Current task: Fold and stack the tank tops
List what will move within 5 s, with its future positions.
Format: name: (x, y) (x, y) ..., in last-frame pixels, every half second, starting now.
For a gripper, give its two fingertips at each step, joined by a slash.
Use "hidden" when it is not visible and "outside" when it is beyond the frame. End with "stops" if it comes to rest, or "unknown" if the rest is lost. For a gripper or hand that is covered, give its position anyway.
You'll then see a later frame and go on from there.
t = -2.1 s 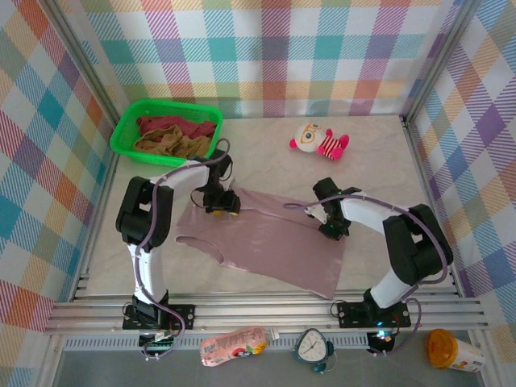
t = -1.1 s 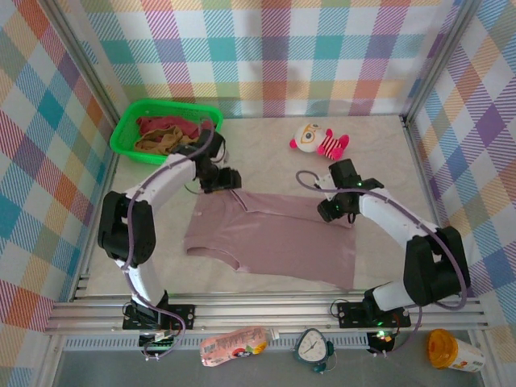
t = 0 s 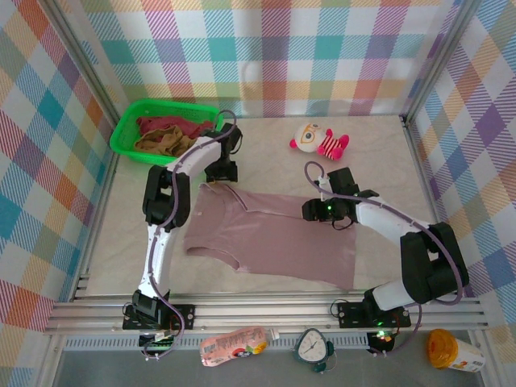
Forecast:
mauve tank top: (272, 235) (272, 235) (272, 235) (272, 235) (272, 235) (277, 237) (283, 240) (288, 242) stops
robot's left gripper: (216, 182)/(230, 182) (214, 187)/(227, 188) (218, 186)/(221, 186) (216, 186)/(220, 186) (211, 182)/(221, 182) (213, 192)/(225, 192) (215, 206)/(227, 205) (208, 193)/(222, 191) (211, 200)/(218, 199) (209, 201)/(216, 201) (212, 196)/(213, 196)
robot's right gripper: (305, 213)/(317, 212) (304, 216)/(316, 216) (304, 218)/(315, 218) (304, 221)/(316, 222) (305, 222)/(316, 223) (312, 221)/(323, 223) (320, 220)/(332, 225) stops

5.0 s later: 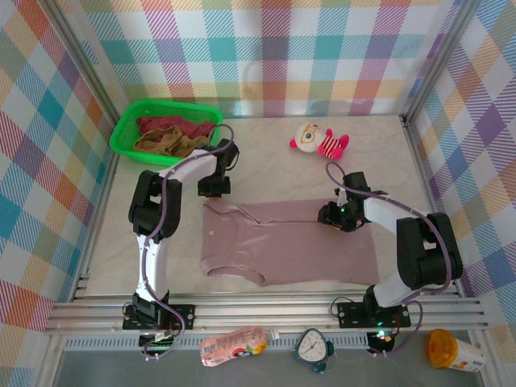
robot's left gripper: (212, 196)/(213, 196) (215, 192)/(215, 192) (218, 206)/(218, 206) (213, 213)/(213, 213) (211, 209)/(213, 211) (213, 216)/(217, 219) (209, 213)/(219, 218) (206, 228)/(218, 225) (209, 227)/(209, 227) (205, 214)/(205, 214) (199, 210)/(200, 210)

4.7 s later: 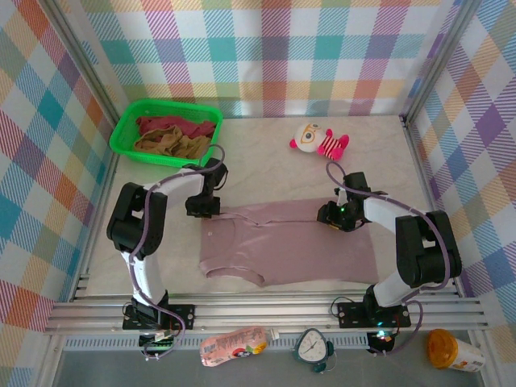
mauve tank top: (287, 242) (279, 236) (277, 218) (277, 218) (277, 218) (277, 218) (277, 218) (277, 219) (277, 218) (276, 215) (275, 213)
robot's left gripper: (203, 216)/(203, 216) (198, 205)/(200, 205) (194, 191)/(201, 192) (191, 211)/(210, 208) (235, 251)/(254, 243) (247, 257)/(261, 247) (251, 255)/(257, 251) (250, 251)/(253, 249) (249, 249)/(249, 249) (250, 235)/(250, 235) (250, 227)/(250, 226)
robot's right gripper: (319, 220)/(329, 224) (318, 210)/(328, 214) (313, 192)/(323, 195) (317, 210)/(328, 202) (341, 258)/(349, 244) (348, 265)/(354, 253) (346, 254)/(349, 247) (349, 264)/(352, 258) (348, 260)/(349, 258) (346, 239)/(347, 237) (346, 227)/(348, 225)

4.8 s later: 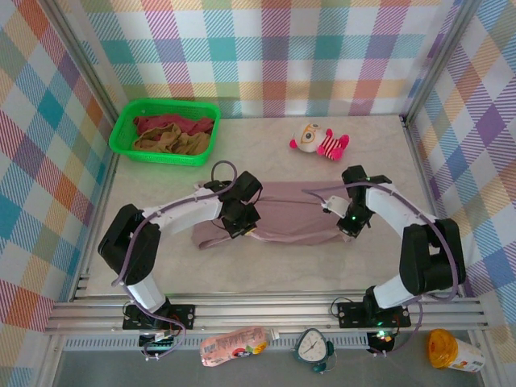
robot's left gripper: (250, 229)/(250, 229) (250, 226)/(251, 225) (247, 223)/(252, 221) (244, 218)/(249, 215) (229, 218)/(245, 212) (184, 252)/(198, 245) (192, 250)/(203, 244) (198, 245)/(200, 244) (202, 232)/(203, 232) (200, 225)/(202, 223) (194, 223)/(203, 216)
robot's right gripper: (347, 231)/(348, 230) (347, 223)/(348, 221) (346, 218)/(348, 216) (350, 214)/(353, 212) (343, 207)/(353, 198) (291, 222)/(300, 210) (283, 229)/(291, 217) (281, 233)/(289, 222) (280, 234)/(288, 224) (283, 238)/(291, 227) (291, 236)/(300, 226)

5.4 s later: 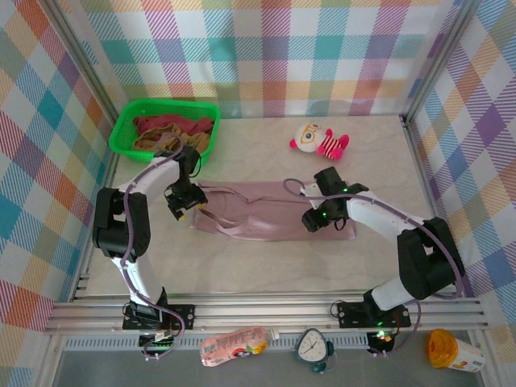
robot's left gripper: (183, 217)/(198, 208) (205, 220)/(220, 214) (254, 229)/(262, 227) (244, 220)/(256, 216) (268, 217)/(288, 214) (324, 228)/(342, 231) (338, 233)/(352, 239) (335, 235)/(338, 236) (337, 241)/(337, 241) (354, 240)/(354, 240) (327, 230)/(327, 230)
robot's right gripper: (308, 224)/(320, 215) (333, 222)/(346, 216) (339, 231)/(350, 226) (339, 231)/(351, 225) (342, 197)/(357, 196) (335, 187)/(347, 188) (339, 191)/(345, 191) (341, 199)/(341, 199) (343, 194)/(343, 194) (349, 188)/(349, 188) (322, 189)/(322, 189)

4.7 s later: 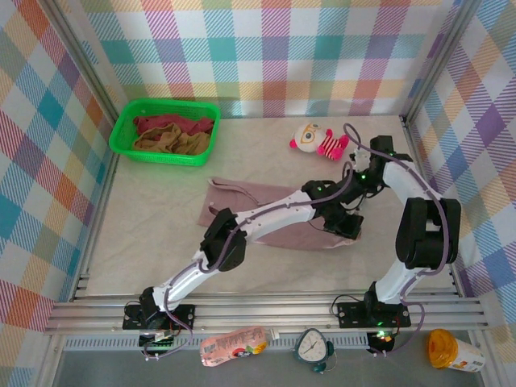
mauve tank top: (279, 214) (268, 214) (259, 214) (258, 214) (258, 214) (258, 214) (257, 214) (274, 214) (287, 214) (280, 214) (260, 211)
robot's left gripper: (353, 236)/(353, 236) (299, 229)/(299, 229) (265, 234)/(266, 233) (247, 233)/(255, 232) (259, 219)/(275, 219) (296, 246)/(311, 250) (292, 248)/(300, 251) (301, 248)/(301, 248) (337, 240)/(338, 240) (301, 224)/(301, 224) (270, 222)/(270, 222)
robot's right gripper: (343, 189)/(343, 189) (303, 184)/(304, 184) (276, 191)/(276, 191) (262, 188)/(265, 189) (271, 178)/(278, 181) (304, 192)/(313, 194) (301, 198)/(309, 200) (309, 198)/(309, 198) (337, 196)/(338, 196) (303, 178)/(305, 178) (268, 176)/(270, 177)

